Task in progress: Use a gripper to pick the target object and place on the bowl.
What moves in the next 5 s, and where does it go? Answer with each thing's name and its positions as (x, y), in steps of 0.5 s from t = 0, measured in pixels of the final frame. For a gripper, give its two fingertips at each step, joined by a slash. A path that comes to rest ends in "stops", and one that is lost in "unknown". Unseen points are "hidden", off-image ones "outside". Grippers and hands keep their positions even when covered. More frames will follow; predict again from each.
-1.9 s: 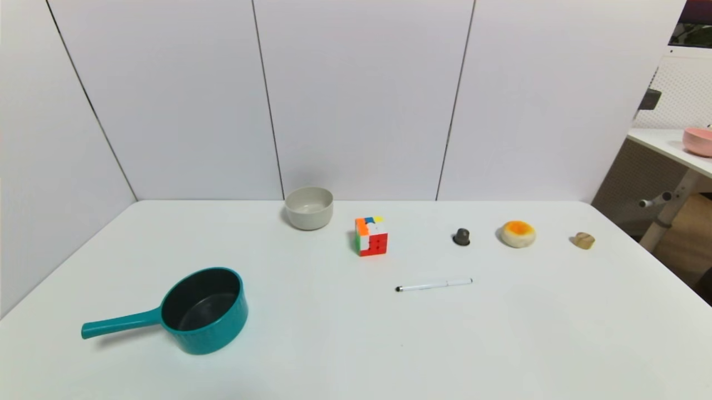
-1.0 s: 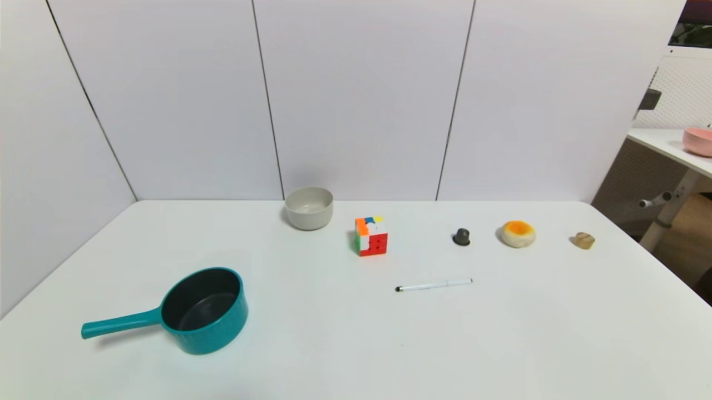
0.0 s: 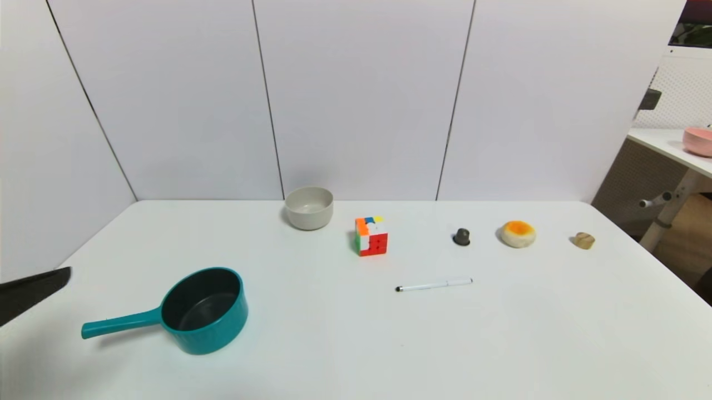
teal saucepan: (187, 312) (187, 312) (187, 312) (187, 312) (187, 312) (187, 312) (187, 312) (187, 312) (187, 312) (192, 311) (206, 302)
robot's left gripper: outside/(70, 283) (156, 277)/(192, 329) (178, 290)/(216, 332) (206, 288)/(243, 323) (211, 300)/(247, 334) (223, 308)/(258, 345) (231, 312)/(265, 350) (235, 313)/(268, 352) (237, 315)/(270, 355) (244, 324)/(260, 344) (250, 332)/(252, 334)

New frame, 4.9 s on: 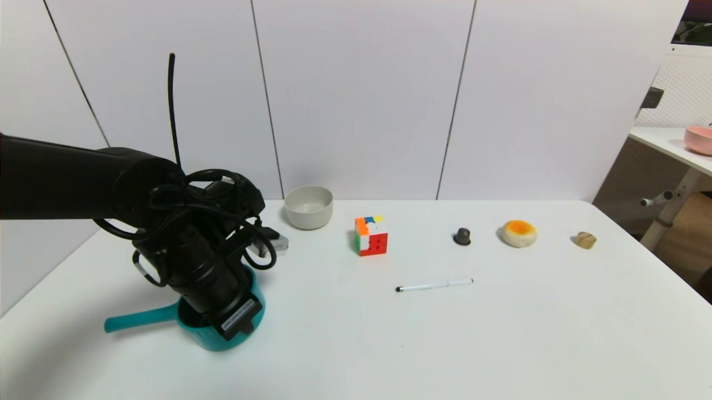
teal saucepan: (205, 308) (210, 287) (231, 223) (260, 187) (283, 180) (289, 186) (290, 190) stops
robot's left gripper: (251, 332)/(253, 334) (253, 312)/(255, 314) (268, 235)/(270, 237) (301, 197)/(303, 199) (316, 199)/(317, 201) (321, 199)/(322, 201) (322, 203)/(324, 205) (321, 207)/(323, 209) stops

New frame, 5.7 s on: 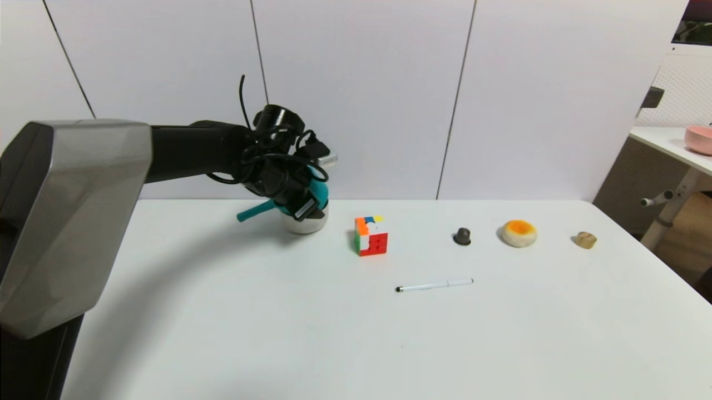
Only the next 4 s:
robot's left gripper: (307, 195)/(325, 219) (283, 183)/(305, 216) (208, 201)/(229, 256) (78, 325)/outside outside outside outside outside outside

